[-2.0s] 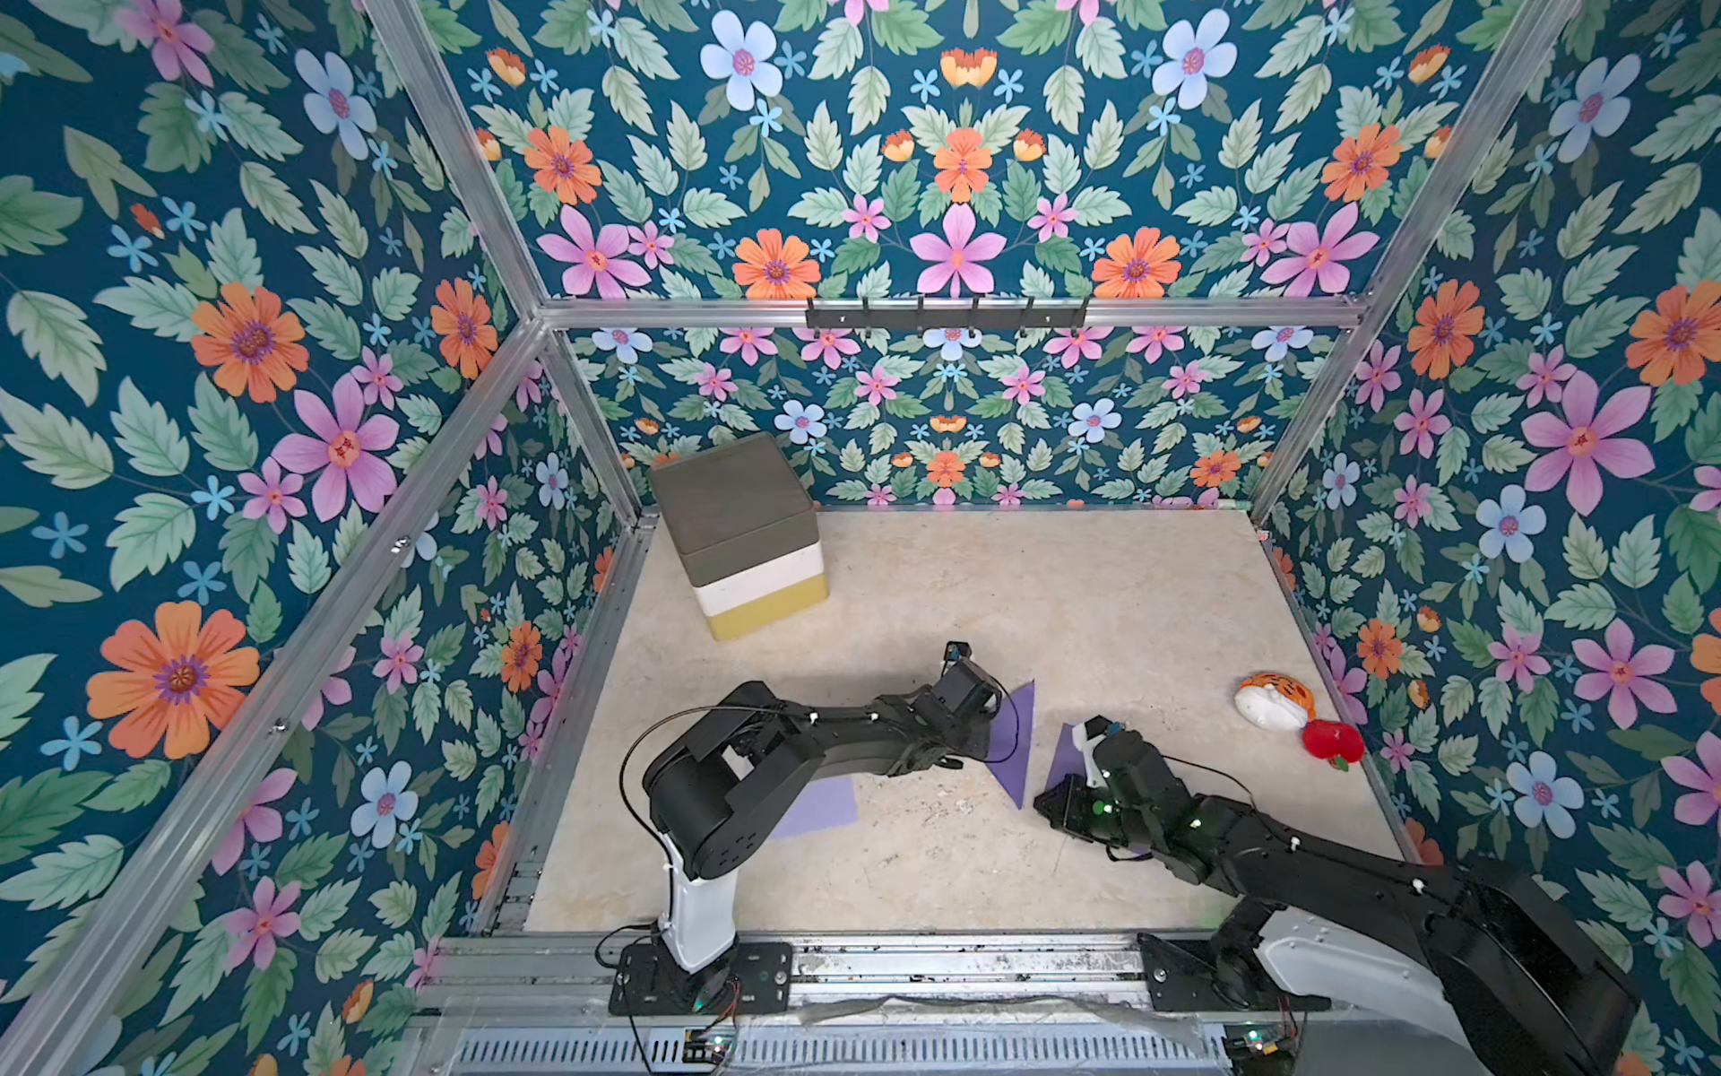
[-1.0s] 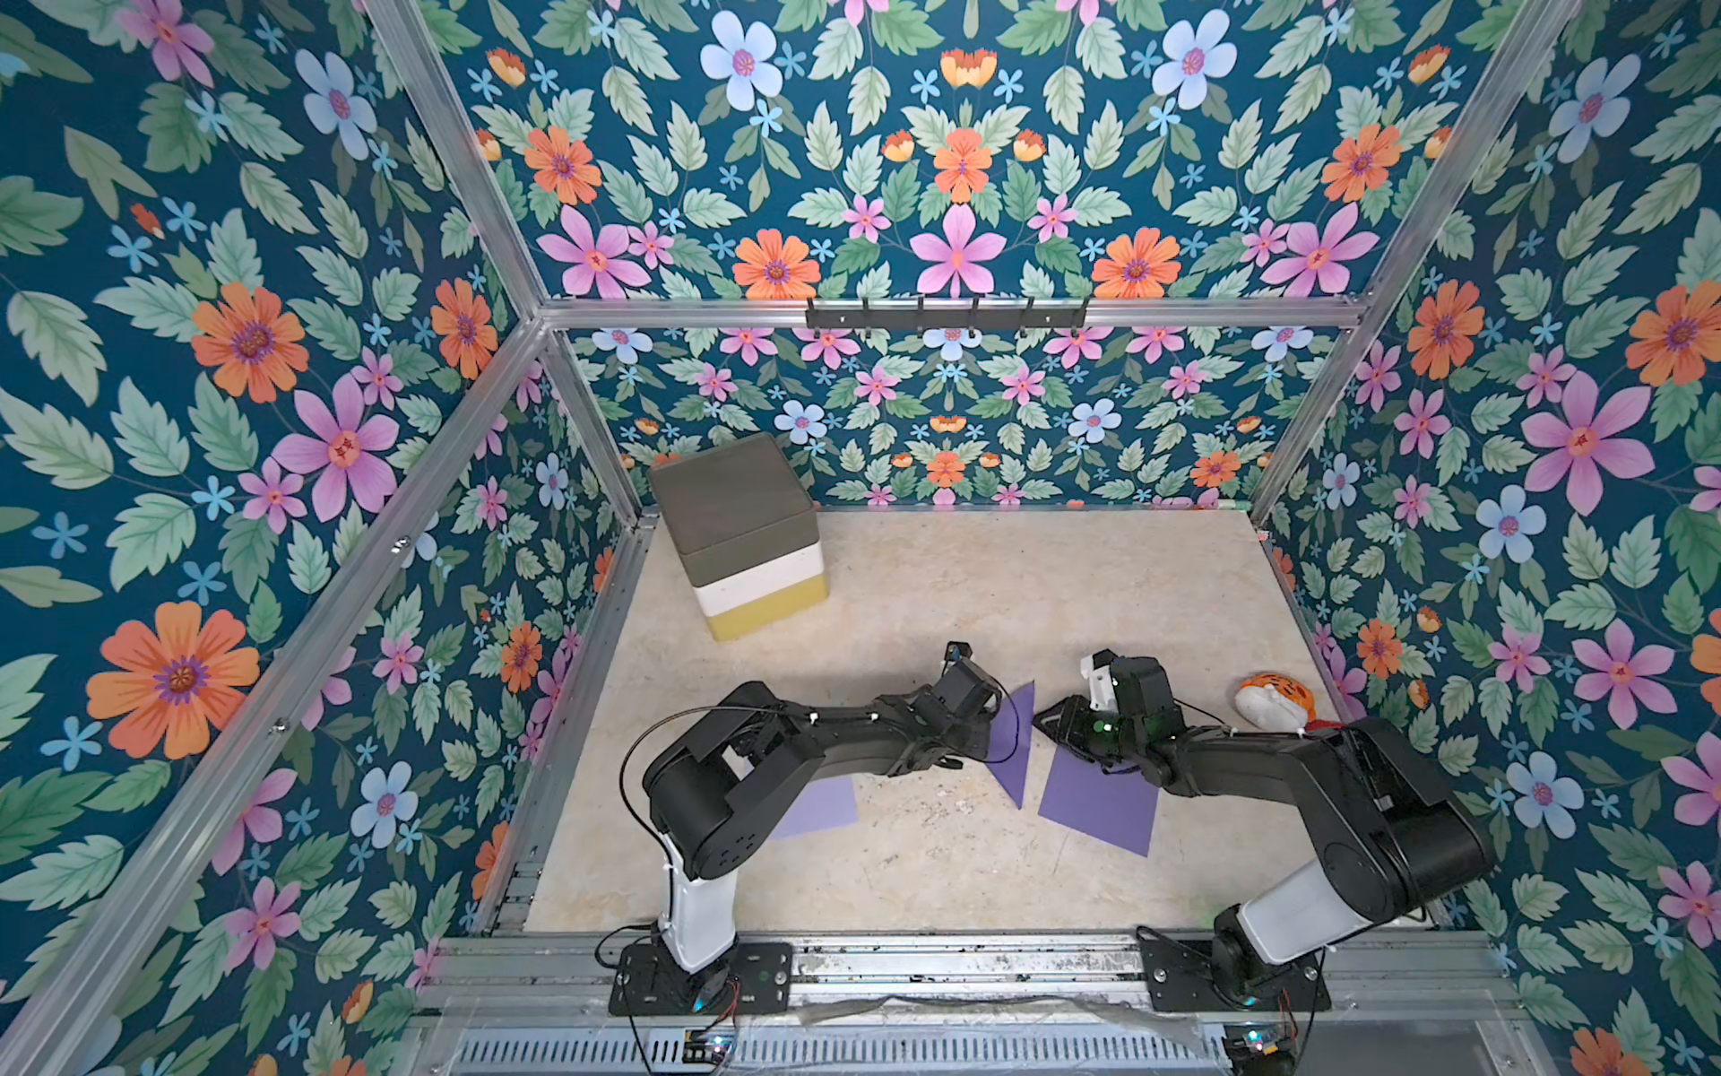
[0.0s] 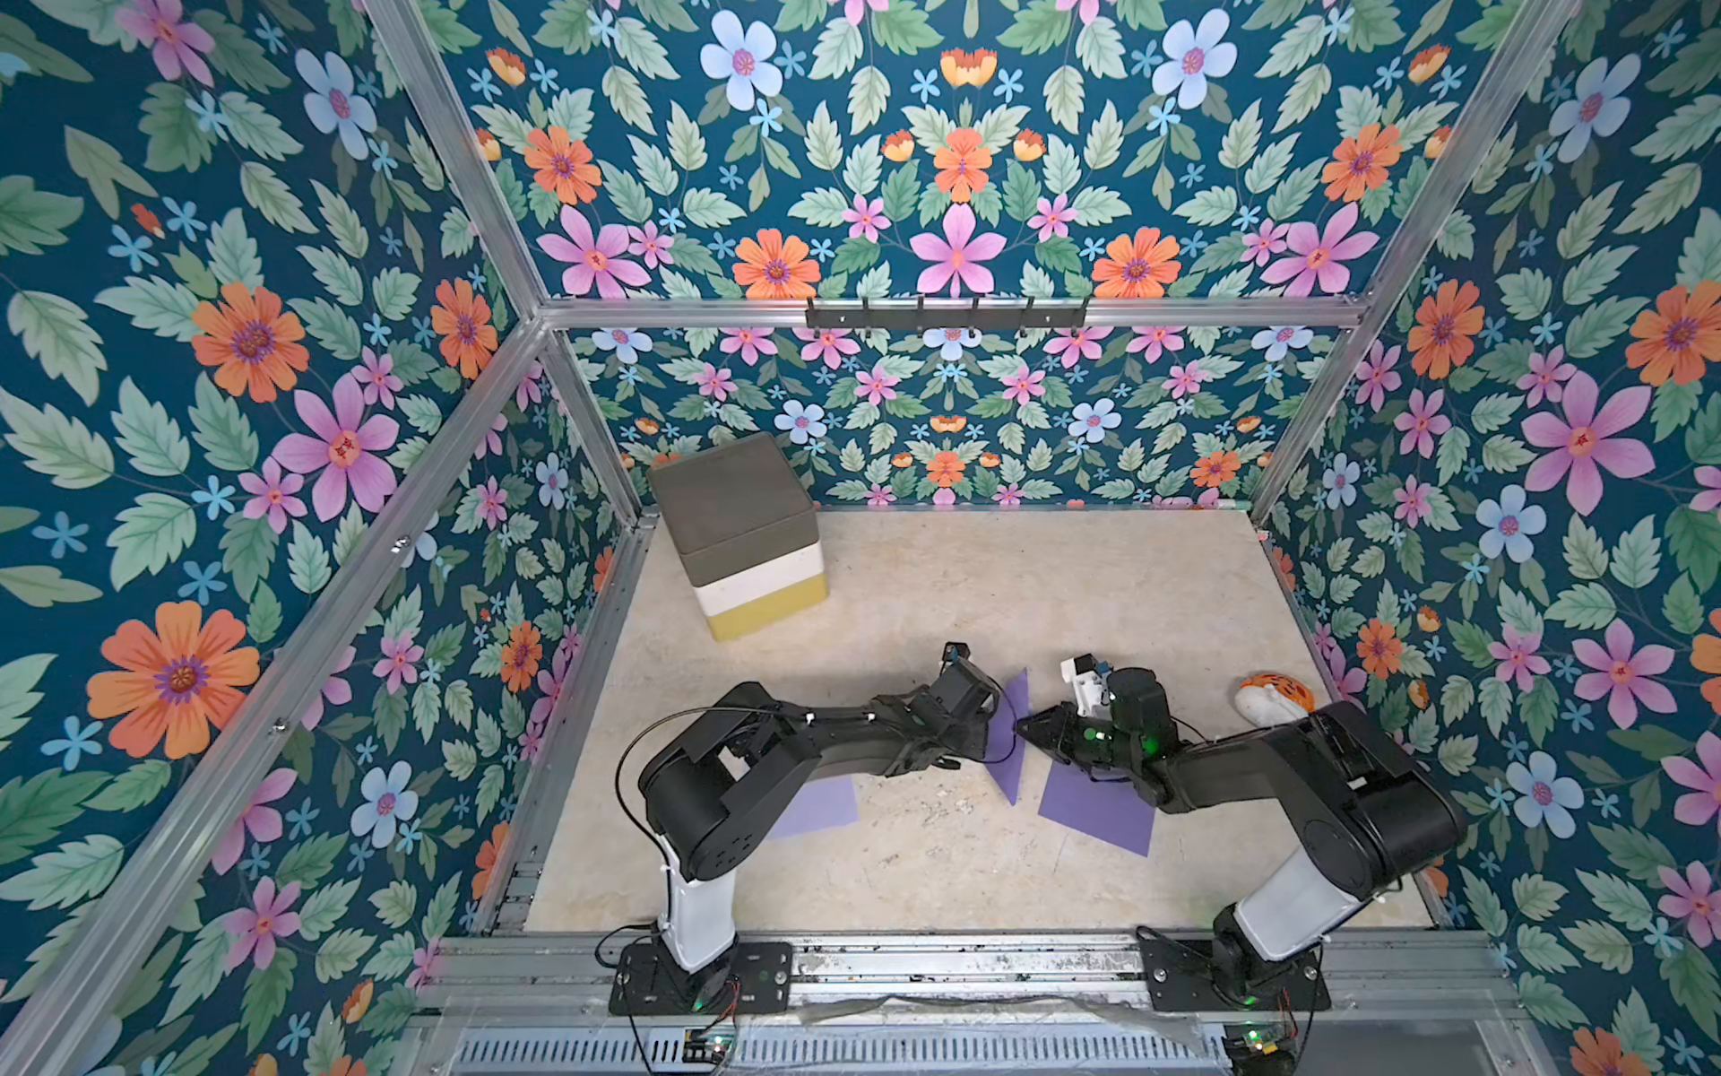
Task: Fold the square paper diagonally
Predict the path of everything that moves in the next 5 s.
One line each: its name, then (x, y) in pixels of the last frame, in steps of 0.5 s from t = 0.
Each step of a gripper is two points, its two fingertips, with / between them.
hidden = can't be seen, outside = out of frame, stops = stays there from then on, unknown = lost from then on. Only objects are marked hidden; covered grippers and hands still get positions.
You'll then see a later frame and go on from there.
folded purple paper triangle: (1003, 737) (1008, 648) (1018, 612) (1020, 610) (1027, 624) stops
dark purple paper sheet: (1100, 788) (1100, 788) (1100, 788) (1100, 788) (1100, 788) (1099, 788) (1094, 785) (1079, 788) (1082, 786) (1084, 785) (1048, 789)
left gripper: (987, 724)/(984, 742) (912, 691)/(909, 713) (891, 704)/(887, 724) (883, 712)/(878, 731) (895, 709)/(889, 731) (915, 715)/(909, 740) (917, 713)/(912, 740) (910, 725)/(905, 751) (998, 755)/(992, 778) (1031, 768)/(1026, 790) (989, 752)/(984, 773)
right gripper: (1014, 724)/(1019, 732) (1019, 646)/(1025, 654) (1028, 618)/(1030, 629) (1030, 622)/(1030, 636) (1041, 649)/(1043, 668) (1090, 748)/(1087, 769) (1078, 769)/(1076, 788) (1002, 734)/(1006, 754) (1091, 756)/(1092, 776) (1117, 769)/(1119, 790) (1070, 780)/(1074, 800)

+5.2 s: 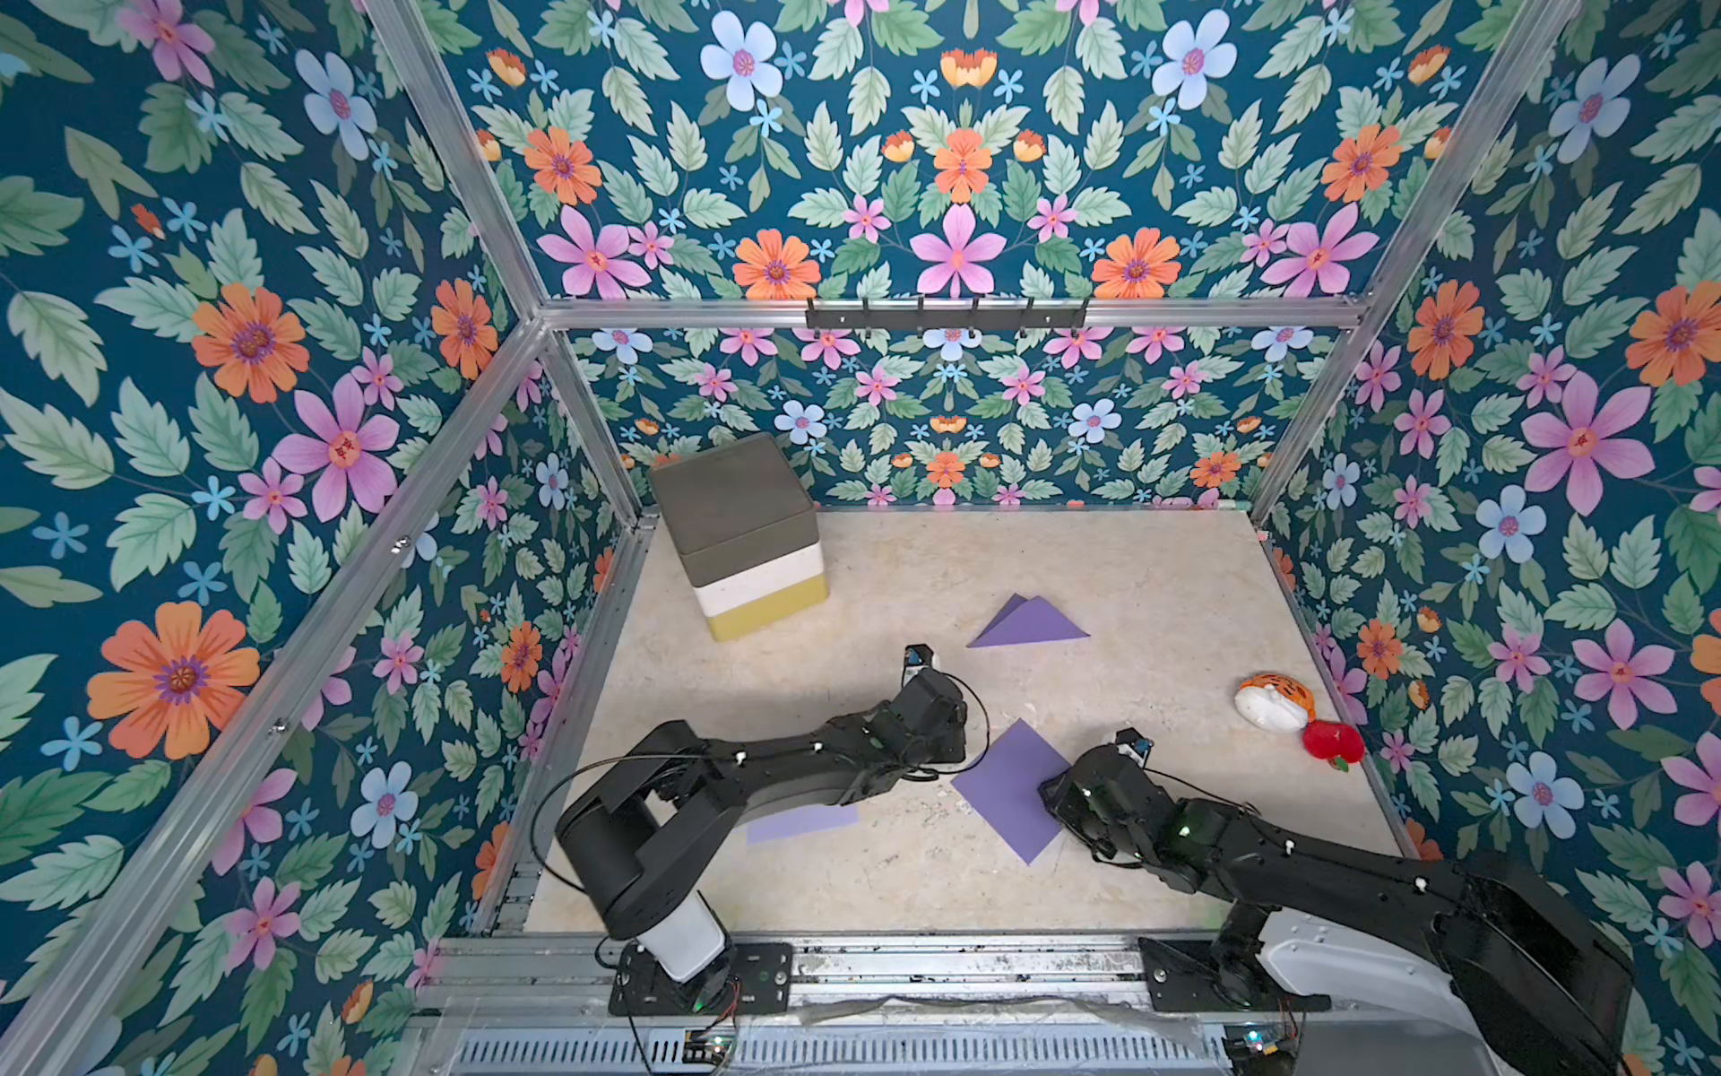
left gripper: (963, 740)/(957, 761) (958, 763)/(955, 781) (968, 778)/(965, 795) stops
right gripper: (1043, 785)/(1049, 804) (1047, 772)/(1052, 795) (1077, 774)/(1080, 798) stops

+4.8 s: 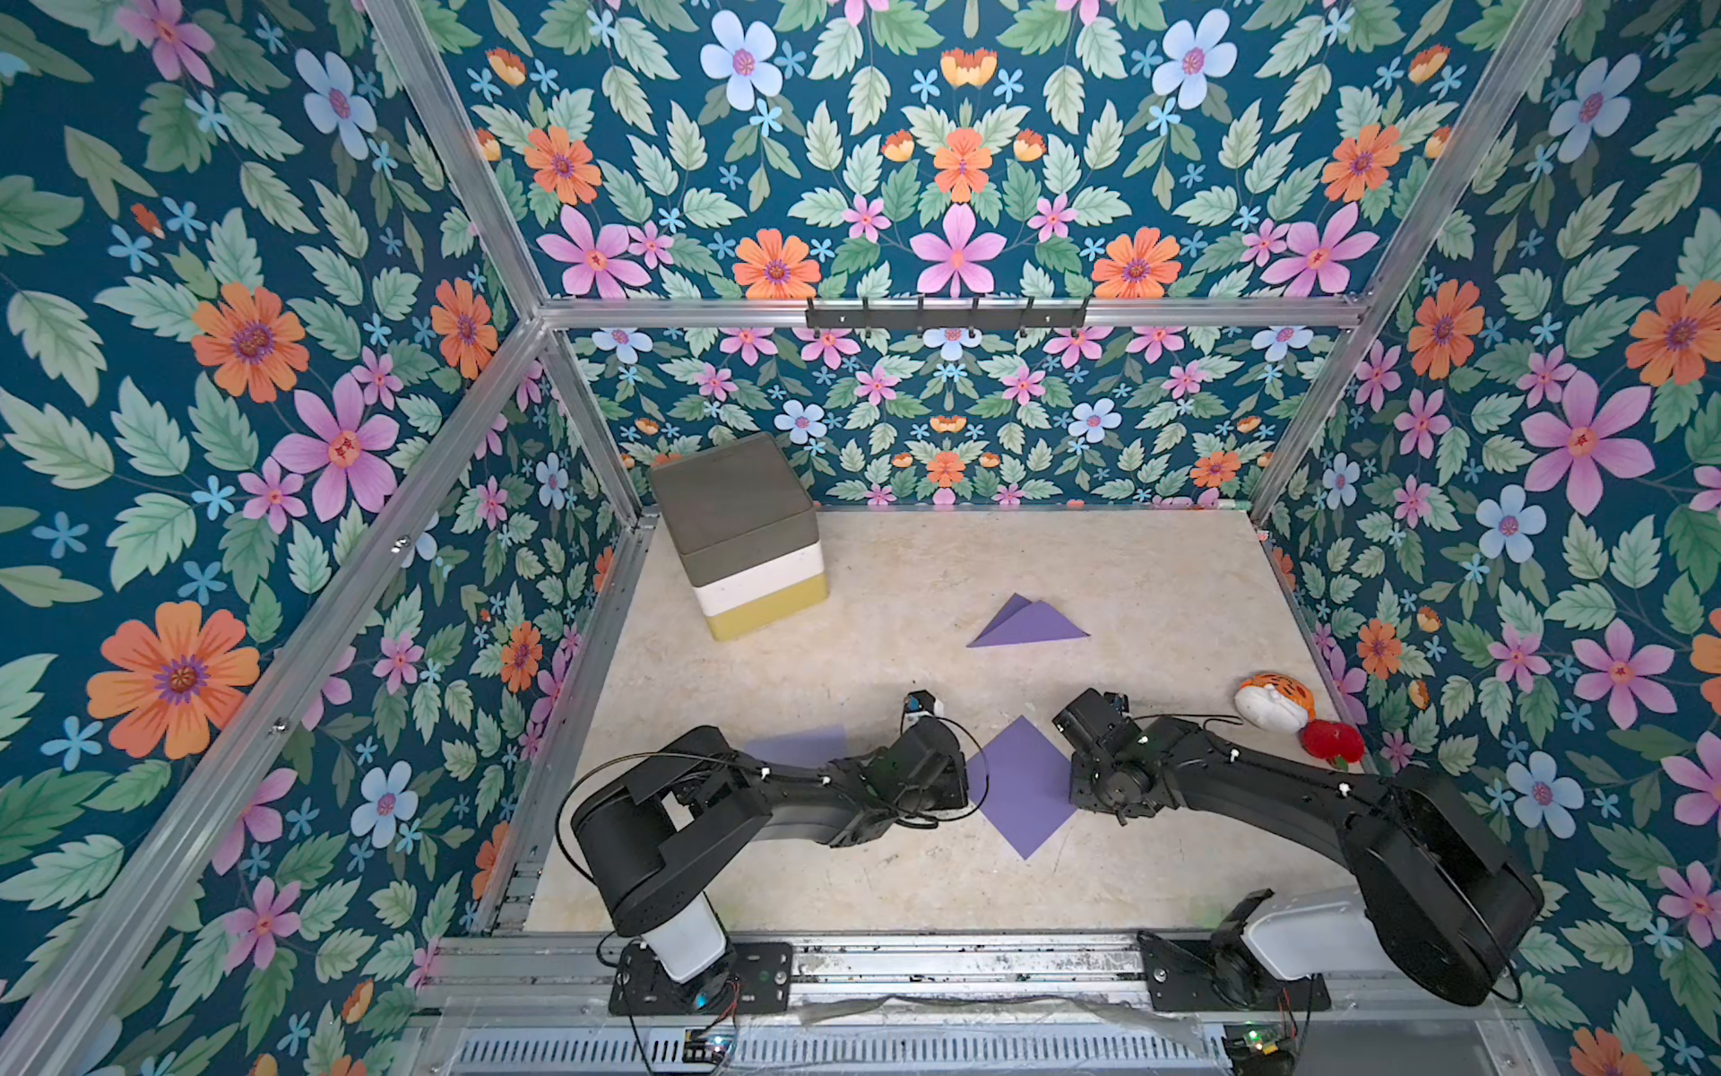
right gripper: (1073, 775)/(1076, 802) (1068, 772)/(1070, 799) (1063, 764)/(1065, 789) (1062, 763)/(1064, 787) (1061, 761)/(1063, 785) (1059, 759)/(1062, 783) (1056, 759)/(1059, 781) (1056, 759)/(1059, 780) (1068, 763)/(1068, 780) (1068, 762)/(1068, 776) (1044, 744)/(1046, 755)

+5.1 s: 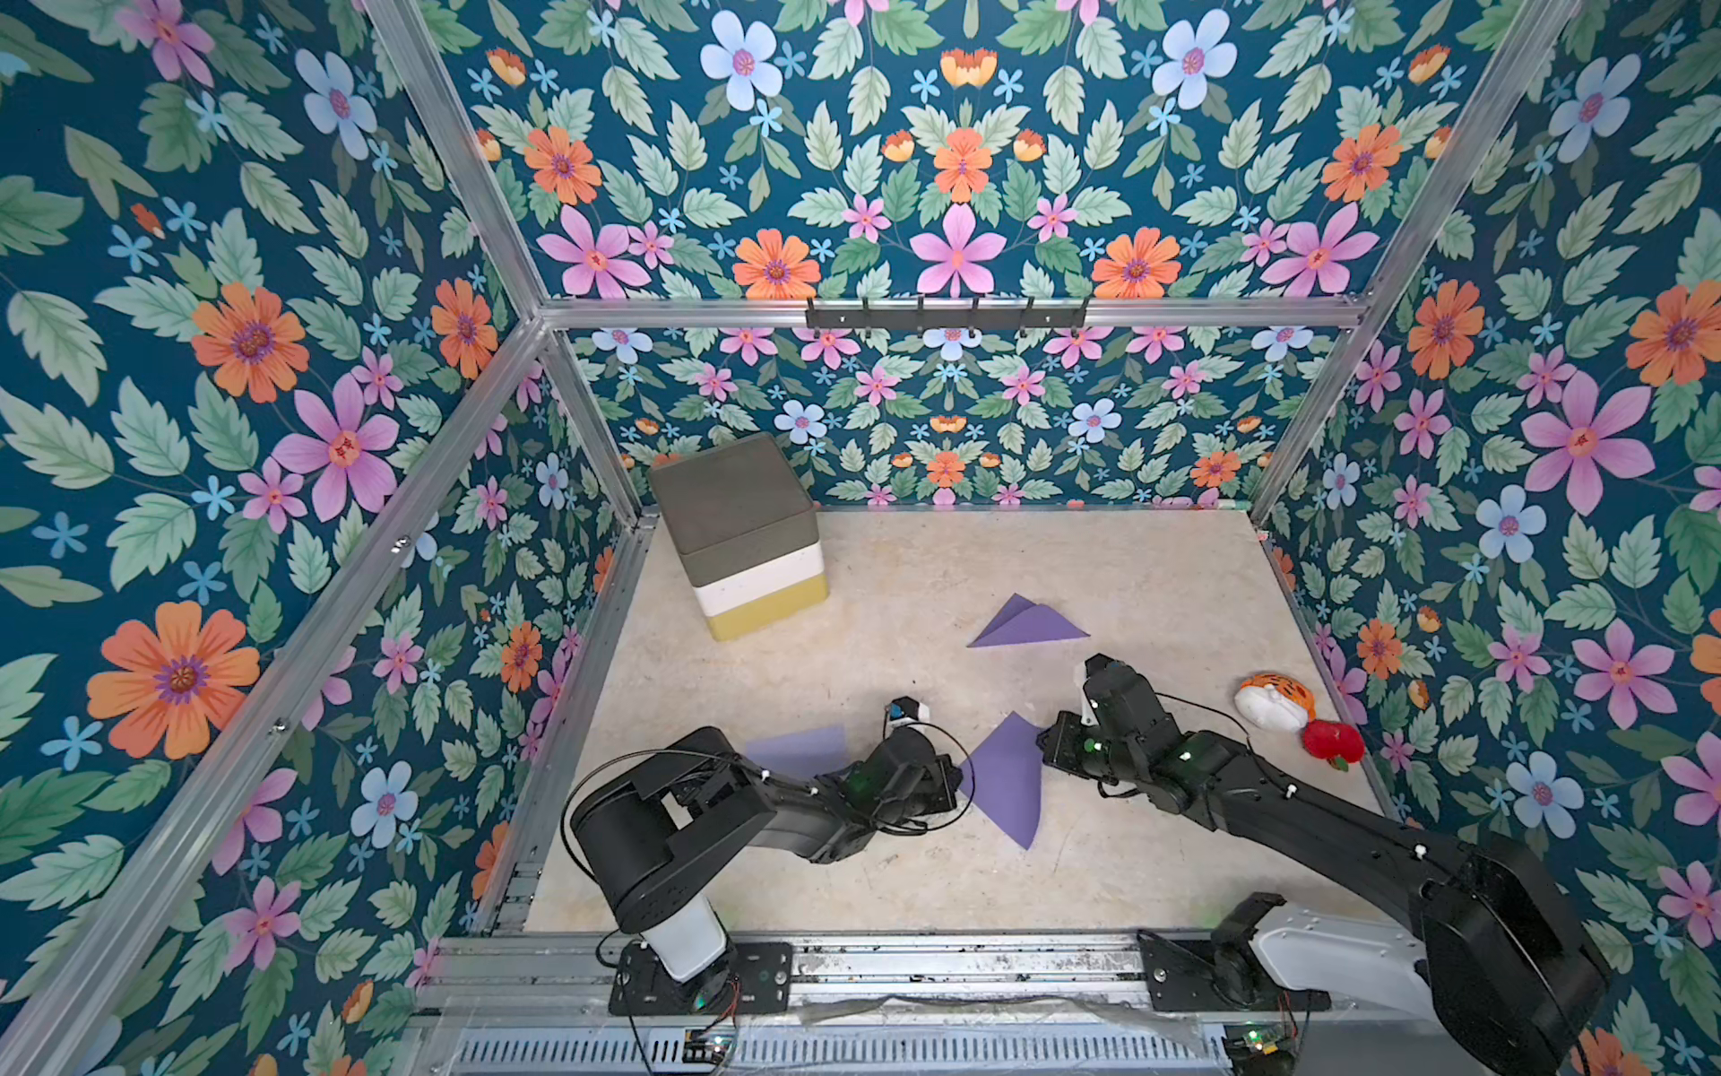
right gripper: (1038, 740)/(1041, 751) (976, 746)/(978, 754) (965, 760)/(967, 768) (963, 763)/(966, 771) (960, 764)/(963, 772) (959, 764)/(962, 772) (958, 764)/(960, 772) (955, 764)/(958, 772) (948, 760)/(951, 768) stops

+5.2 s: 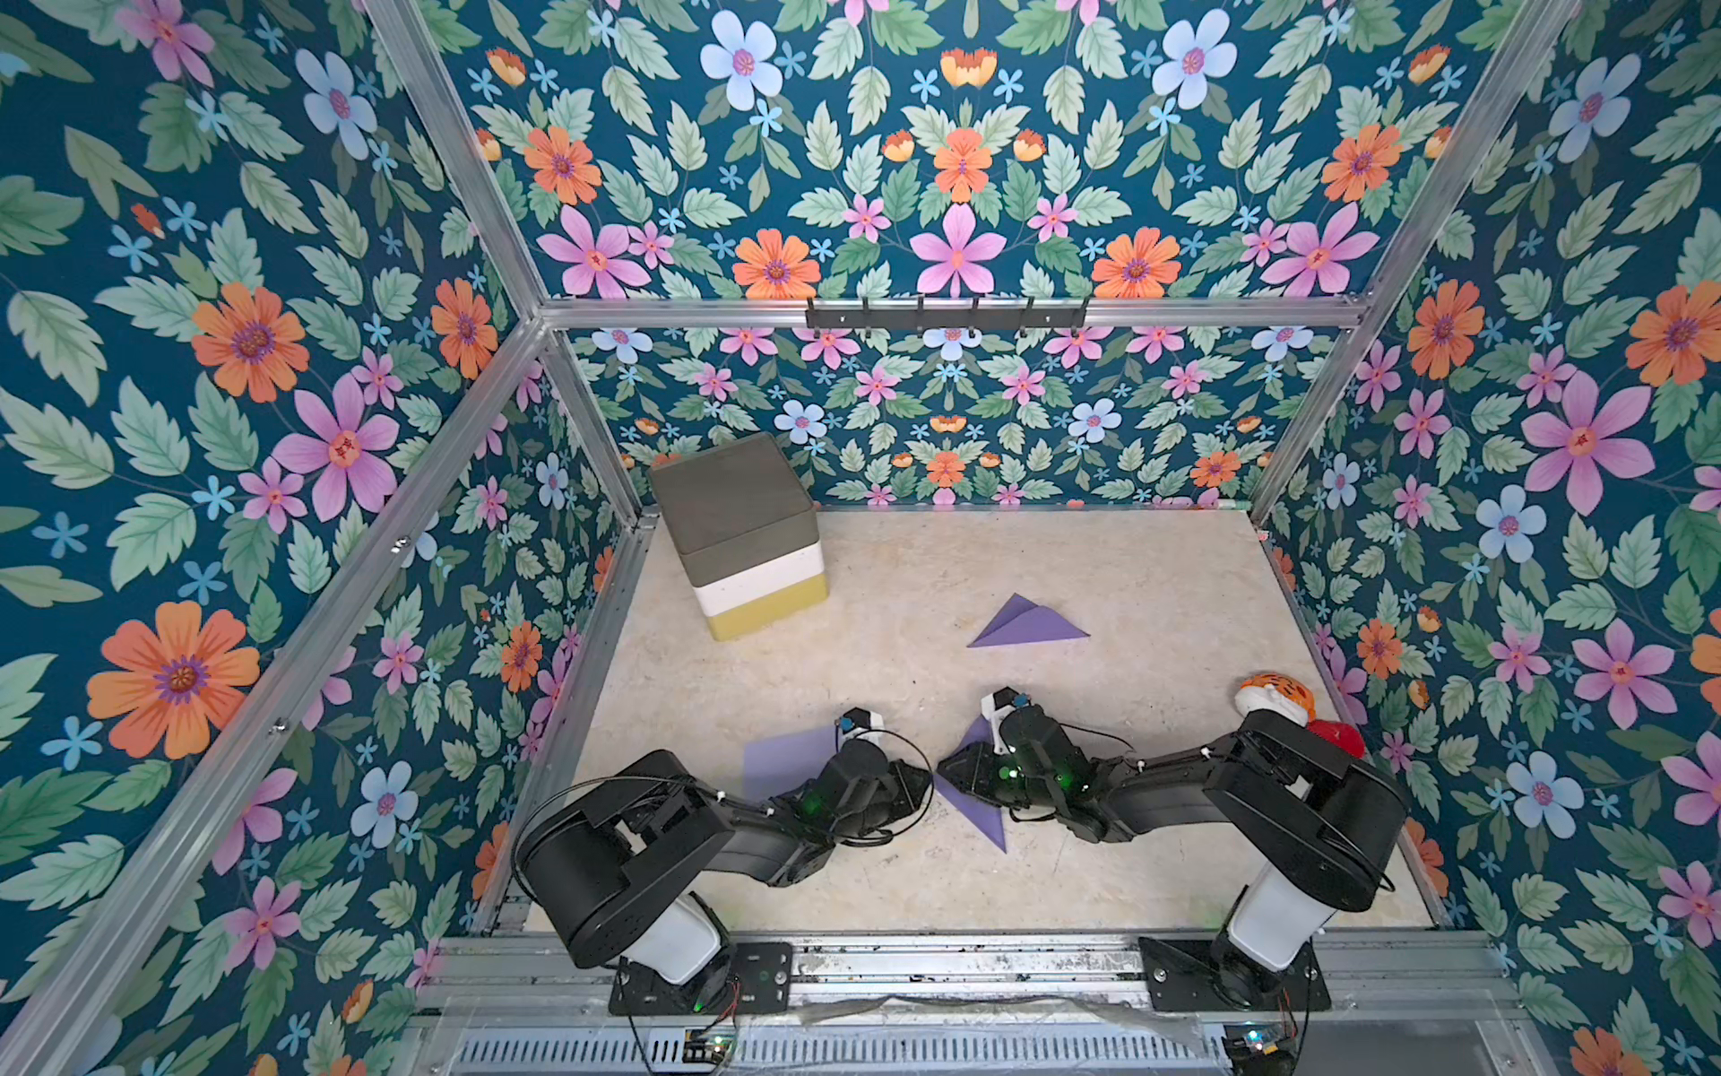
right gripper: (936, 764)/(938, 772) (937, 764)/(940, 772) (940, 764)/(943, 772) (941, 764)/(944, 772) (947, 756)/(952, 768) (969, 757)/(976, 775) (982, 764)/(990, 783) stops

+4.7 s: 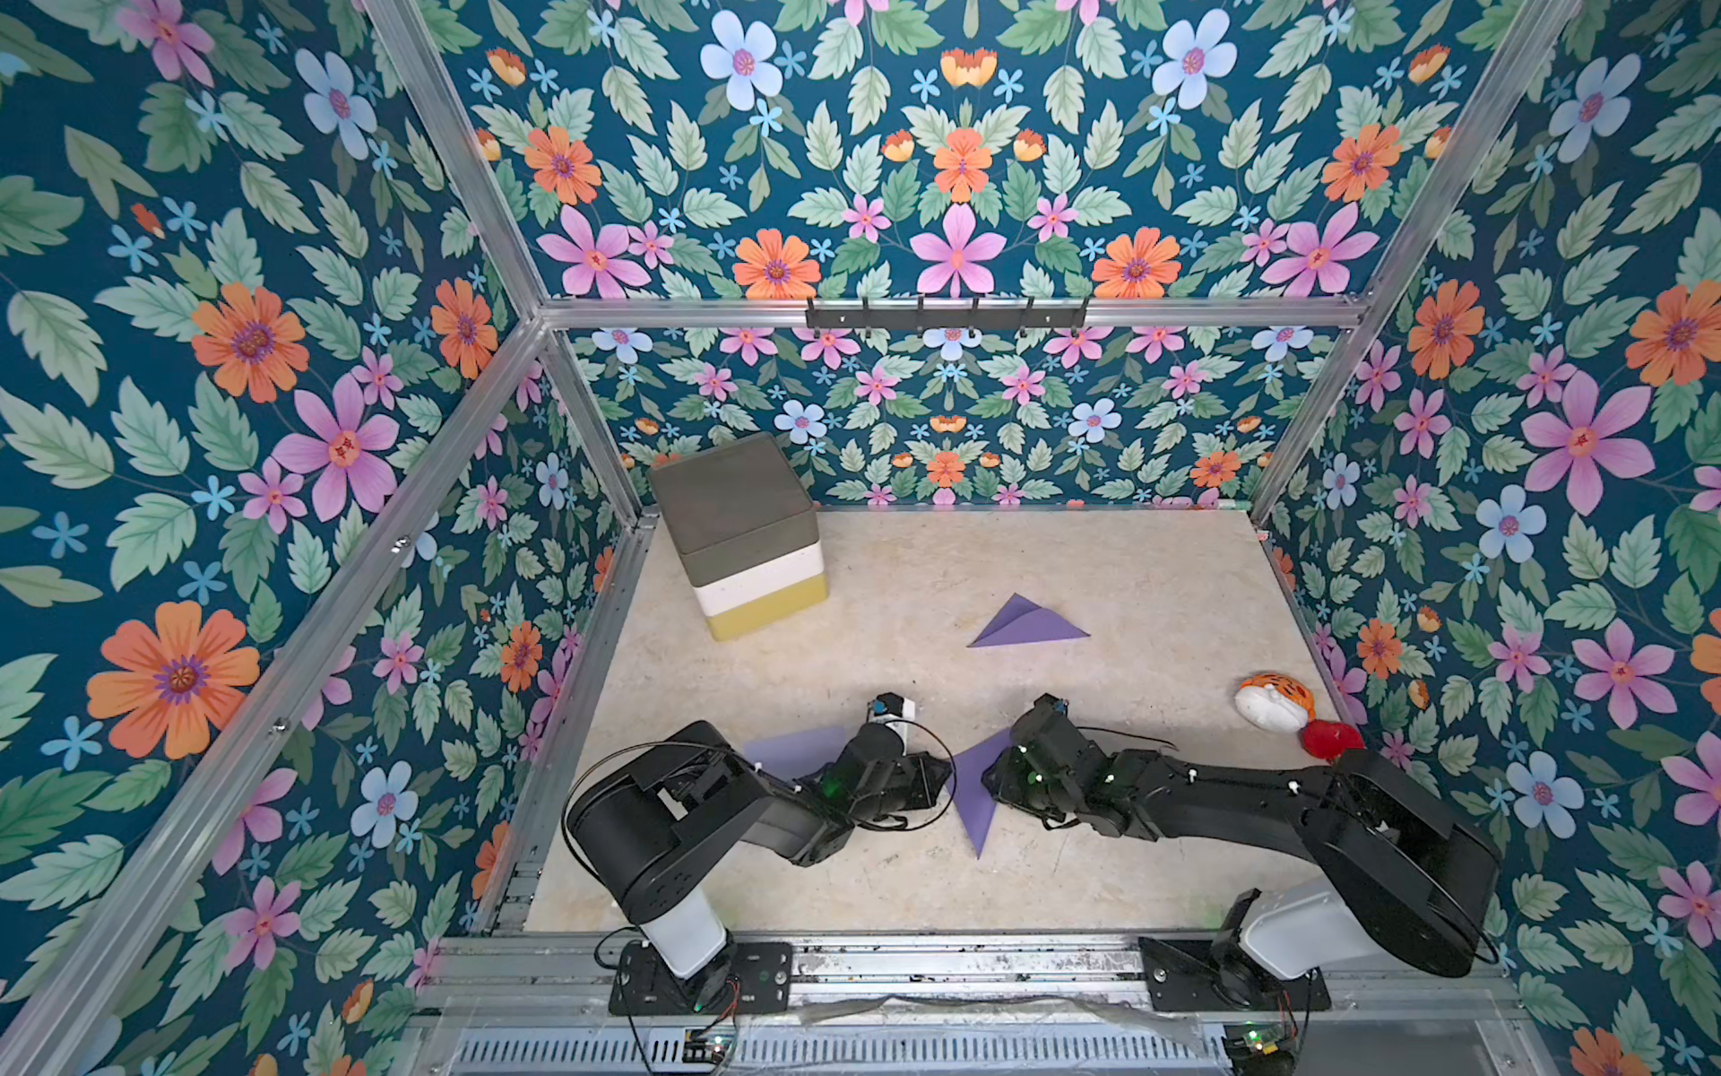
right gripper: (981, 775)/(992, 794) (981, 775)/(992, 794) (981, 757)/(992, 778) (975, 758)/(986, 779) (981, 782)/(991, 800) (986, 790)/(994, 806) (983, 795)/(992, 811) (979, 801)/(990, 817) (993, 810)/(1001, 826) (994, 800)/(1002, 816) (979, 818)/(990, 834)

